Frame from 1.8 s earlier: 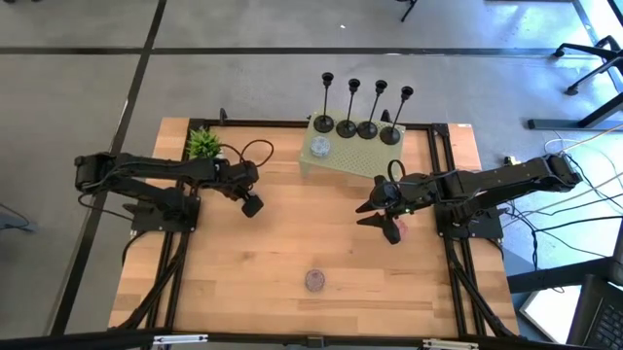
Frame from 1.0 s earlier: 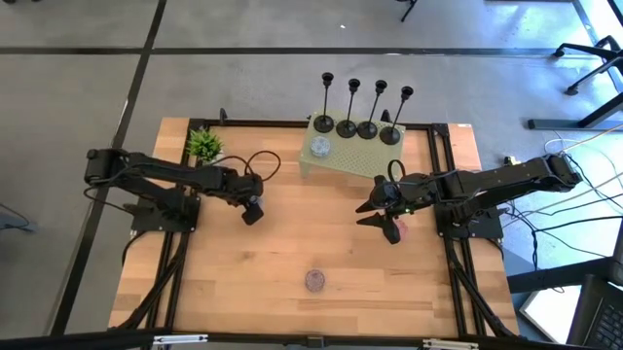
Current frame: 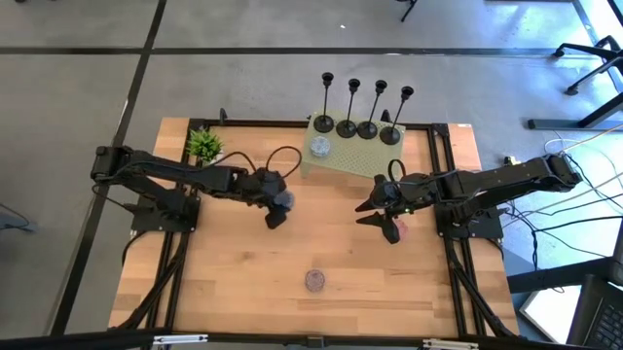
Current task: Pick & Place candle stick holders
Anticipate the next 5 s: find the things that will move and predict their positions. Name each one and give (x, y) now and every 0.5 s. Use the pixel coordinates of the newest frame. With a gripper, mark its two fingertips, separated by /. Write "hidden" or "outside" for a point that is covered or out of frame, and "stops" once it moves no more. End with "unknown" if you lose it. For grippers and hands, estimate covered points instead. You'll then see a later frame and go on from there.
dark blue patterned candle tin: (284, 200) (326, 188) (342, 167) (340, 157) (340, 151) stops
robot's left gripper: (282, 195)/(289, 210) (325, 177)/(328, 198) (341, 157)/(347, 176) (341, 147)/(348, 165) (340, 142)/(348, 160) (340, 146)/(345, 164) (340, 141)/(344, 161) (340, 137)/(344, 158) (318, 156)/(319, 181) (289, 187)/(291, 211) (281, 191)/(286, 214)
robot's right gripper: (357, 222)/(356, 211) (353, 212)/(354, 201) (355, 181)/(359, 172) (355, 164)/(356, 162) (346, 155)/(347, 153) (340, 157)/(341, 156) (343, 154)/(344, 153) (344, 153)/(345, 151) (353, 178)/(353, 177) (355, 204)/(355, 202) (346, 186)/(346, 184)

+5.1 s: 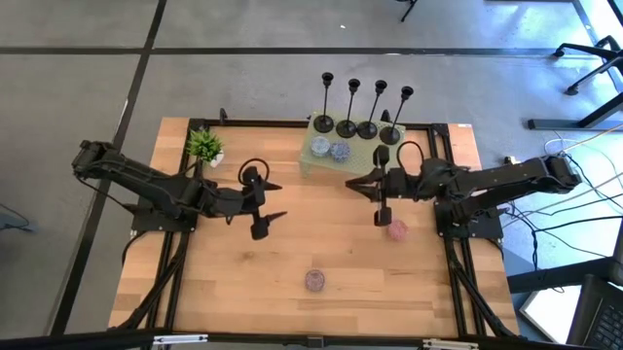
robot's right gripper: (345, 185)/(345, 183) (344, 192)/(344, 185) (347, 205)/(347, 186) (376, 228)/(380, 212) (391, 227)/(404, 217) (390, 232)/(405, 223) (388, 232)/(403, 223) (387, 227)/(400, 216) (386, 230)/(398, 217) (387, 234)/(400, 221) (390, 233)/(402, 219)

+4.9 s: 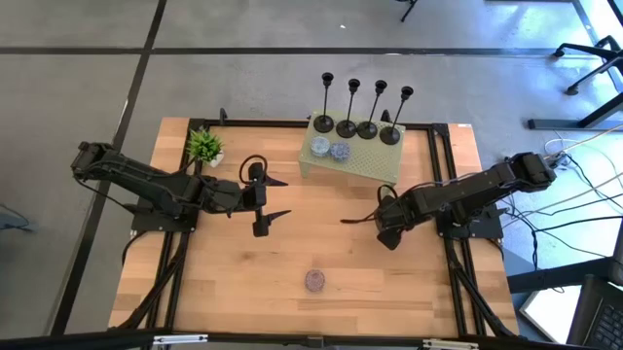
pink patterned candle tin: (396, 230) (396, 230) (396, 230) (396, 230) (396, 230) (396, 230) (396, 230) hidden hidden (353, 170) hidden
robot's right gripper: (390, 234)/(401, 220) (388, 231)/(400, 217) (386, 232)/(399, 219) (388, 234)/(400, 220) (388, 233)/(402, 221) (389, 234)/(404, 225) (389, 237)/(404, 227) (383, 244)/(398, 235) (348, 207)/(361, 195) (348, 169)/(363, 156) (354, 169)/(368, 155)

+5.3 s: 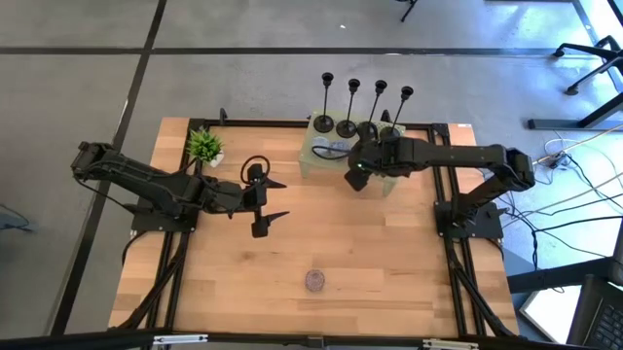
robot's right gripper: (357, 167)/(372, 154) (359, 166)/(371, 150) (361, 165)/(373, 149) (360, 164)/(373, 148) (357, 166)/(370, 150) (358, 166)/(370, 151) (356, 167)/(370, 149) (357, 168)/(371, 148) (355, 238)/(356, 213) (326, 293)/(319, 267) (316, 294)/(309, 270)

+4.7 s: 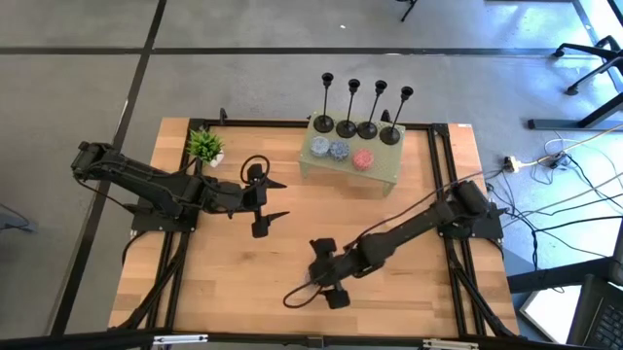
robot's right gripper: (320, 291)/(315, 266) (317, 292)/(309, 268) (318, 291)/(311, 268) (318, 286)/(312, 268) (344, 262)/(343, 240) (386, 181)/(400, 164) (381, 172)/(396, 159) stops

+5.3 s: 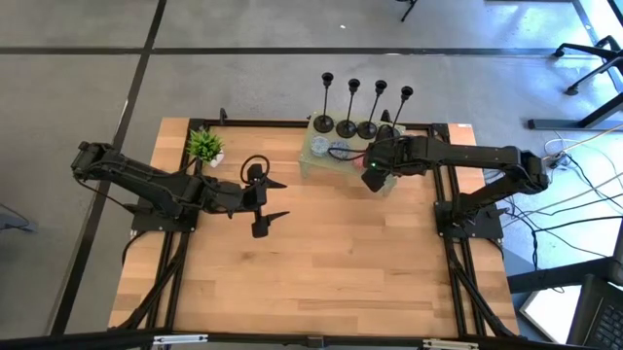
robot's left gripper: (287, 187)/(289, 212) (287, 187)/(289, 212) (287, 187)/(289, 212) (287, 187)/(290, 211) (288, 182)/(294, 205) (291, 185)/(294, 195) (257, 176)/(257, 177) (239, 177)/(239, 177) (241, 179)/(241, 179) (244, 179)/(244, 179) (245, 182)/(245, 182)
robot's right gripper: (375, 170)/(391, 156) (386, 171)/(404, 153) (365, 184)/(380, 166) (360, 192)/(366, 176) (362, 187)/(363, 184) (361, 186)/(362, 184) (382, 177)/(382, 174) (388, 186)/(388, 183) (390, 188)/(390, 186) (391, 195)/(391, 193) (393, 195)/(393, 192)

